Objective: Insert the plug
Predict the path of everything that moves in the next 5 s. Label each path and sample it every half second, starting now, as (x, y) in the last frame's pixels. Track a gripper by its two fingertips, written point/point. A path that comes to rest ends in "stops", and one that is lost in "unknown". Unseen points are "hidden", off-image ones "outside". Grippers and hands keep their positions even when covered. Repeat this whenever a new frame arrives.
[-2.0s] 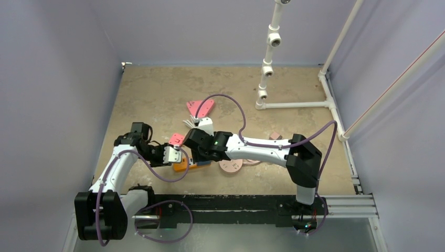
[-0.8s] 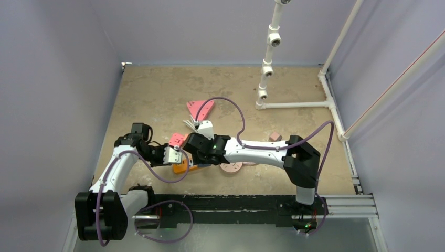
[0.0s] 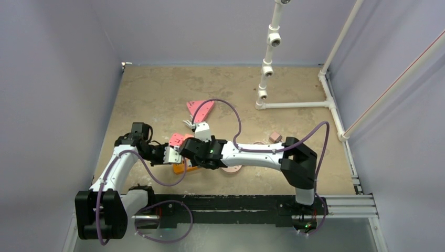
robot's left gripper: (172, 157)/(171, 162) (172, 158)/(172, 161) (172, 157)/(171, 160) (172, 144)/(172, 152) (167, 93)/(178, 110) (188, 90)/(200, 103) (187, 96)/(199, 105) (191, 101)/(196, 105) (196, 101)/(198, 102) stops
robot's right gripper: (197, 159)/(210, 156) (195, 159)/(208, 155) (192, 161)/(209, 157) (187, 158)/(208, 154) (200, 148)/(221, 146) (209, 99)/(229, 102) (209, 106)/(226, 109) (209, 111)/(223, 113) (204, 113)/(220, 115) (200, 118)/(214, 121) (195, 117)/(206, 121)

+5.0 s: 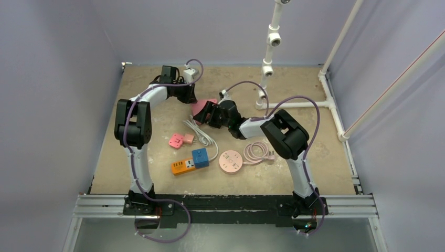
pink triangular power strip: (202, 110) (202, 110) (200, 109) (205, 97) (213, 96) (220, 94) (227, 93) (219, 101) (211, 110) (205, 116) (203, 116)
robot's left gripper: (194, 101)/(196, 102) (193, 102)/(195, 103) (189, 106)/(190, 107) (184, 96)/(196, 102) (178, 68)/(189, 78) (184, 71)/(193, 78) (184, 68)/(192, 72) (200, 78)/(212, 83) (198, 100)/(211, 103) (200, 106)/(214, 109) (197, 113)/(210, 115)
robot's right gripper: (195, 117)/(206, 121) (196, 114)/(205, 120) (199, 117)/(200, 118) (203, 101)/(206, 103) (212, 89)/(217, 90) (214, 107)/(220, 108) (221, 107)/(227, 108) (206, 122)/(212, 122) (205, 121)/(210, 122) (203, 124)/(209, 124) (200, 124)/(205, 124)

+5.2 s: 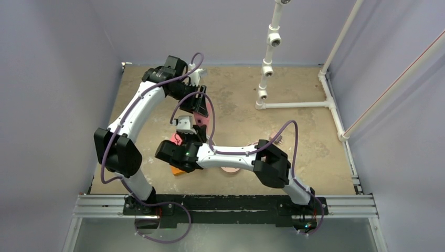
pink triangular power strip: (202, 116) (208, 91) (213, 66) (198, 59) (183, 52) (191, 67) (200, 83) (206, 95) (211, 96) (239, 87) (260, 92)
robot's left gripper: (200, 114)/(208, 115) (204, 109)/(208, 109) (204, 68)/(207, 68) (172, 44)/(175, 43) (175, 54)/(176, 54) (190, 78)/(190, 81) (197, 89)/(196, 93) (198, 94)/(196, 98) (202, 92)/(200, 103) (216, 116)/(218, 136) (233, 145)/(230, 165)
robot's right gripper: (199, 124)/(204, 124) (199, 121)/(207, 121) (191, 119)/(213, 122) (199, 73)/(223, 82) (190, 45)/(214, 38) (197, 93)/(212, 79) (206, 106)/(218, 92) (210, 108)/(214, 99) (210, 107)/(211, 103) (243, 93)/(248, 92) (259, 98)/(265, 99)

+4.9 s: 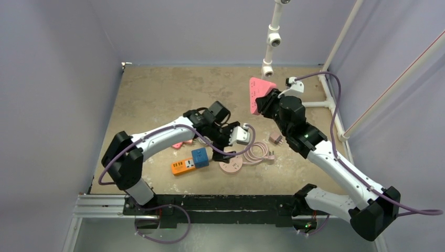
pink triangular power strip: (260, 93) (263, 90) (261, 90) (255, 93) (248, 96) (240, 101) (228, 115) (223, 125) (225, 130) (226, 132) (227, 138)
round pink socket with cord: (230, 162) (231, 162) (232, 157) (233, 151) (234, 145) (235, 140) stops
robot's left gripper: (232, 142)/(229, 162) (232, 152)/(229, 172) (232, 145)/(225, 164) (227, 127)/(220, 145) (219, 112)/(217, 132) (210, 88)/(216, 110) (217, 101)/(216, 119) (216, 120)/(215, 126) (221, 123)/(219, 127) (224, 120)/(218, 129) (215, 110)/(213, 130)
robot's right gripper: (258, 98)/(264, 100) (262, 95)/(267, 97) (261, 95)/(266, 96) (256, 97)/(262, 98) (257, 95)/(263, 96) (241, 107)/(246, 105) (229, 123)/(232, 120) (226, 128)/(228, 124) (230, 133)/(233, 128) (231, 136)/(232, 134) (233, 140)/(235, 138)

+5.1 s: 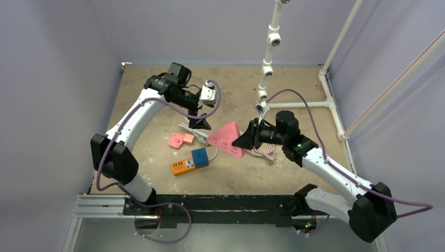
pink triangular power strip: (227, 139) (228, 146) (225, 146) (230, 147) (234, 151) (235, 155) (235, 158) (233, 158) stops
robot's left gripper: (215, 107)/(211, 128) (217, 113)/(206, 133) (227, 117)/(213, 135) (226, 124)/(215, 143) (226, 116)/(219, 139) (231, 128)/(221, 149) (236, 130)/(227, 150) (230, 145)/(217, 163) (227, 150)/(213, 168) stops
robot's right gripper: (233, 143)/(235, 141) (233, 149)/(235, 147) (230, 148)/(233, 146) (235, 151)/(236, 149) (240, 152)/(242, 151) (241, 157)/(243, 156) (241, 161)/(244, 160) (240, 163)/(242, 163) (237, 162)/(238, 162) (236, 159)/(238, 159) (237, 164)/(243, 164)

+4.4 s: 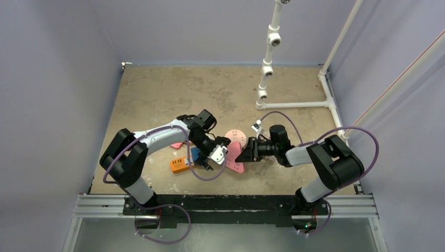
pink triangular power strip: (232, 158) (231, 159) (230, 159) (229, 159) (229, 158) (231, 159) (232, 155) (233, 150) (234, 145) (236, 142) (253, 114)
round pink socket with cord: (235, 140) (239, 134) (243, 128) (245, 125) stops
robot's left gripper: (227, 152)/(213, 169) (226, 154)/(214, 171) (225, 154)/(213, 171) (227, 149)/(218, 167) (230, 149)/(221, 165) (229, 154)/(227, 159) (231, 151)/(225, 155) (229, 147)/(224, 150) (230, 145)/(226, 148) (239, 135)/(227, 143) (227, 124)/(214, 136)
robot's right gripper: (235, 159)/(238, 159) (237, 164)/(243, 164) (235, 170)/(235, 170) (234, 157)/(237, 157) (235, 153)/(239, 153) (241, 137)/(246, 138) (237, 138)/(245, 138) (239, 151)/(241, 147) (237, 152)/(237, 149) (241, 148)/(240, 146) (258, 115)/(260, 114)

